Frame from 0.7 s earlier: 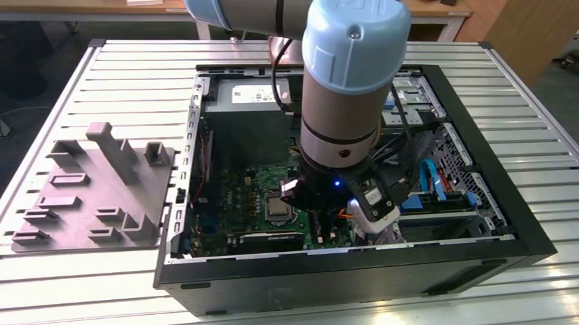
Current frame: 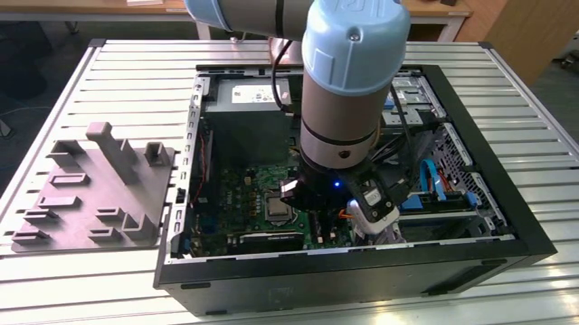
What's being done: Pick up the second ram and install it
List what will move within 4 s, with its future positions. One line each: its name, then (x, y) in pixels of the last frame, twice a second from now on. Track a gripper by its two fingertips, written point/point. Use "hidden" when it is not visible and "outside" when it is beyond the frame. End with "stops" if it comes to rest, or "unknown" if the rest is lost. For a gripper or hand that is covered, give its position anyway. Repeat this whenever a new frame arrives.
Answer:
gripper: (322, 220)/(322, 220) (322, 221)/(322, 221) (321, 222)/(321, 222) (322, 221)/(322, 221) (323, 217)/(323, 217) (324, 213)/(324, 213) (324, 213)/(324, 213) (323, 207)/(323, 207) (322, 199)/(322, 199)

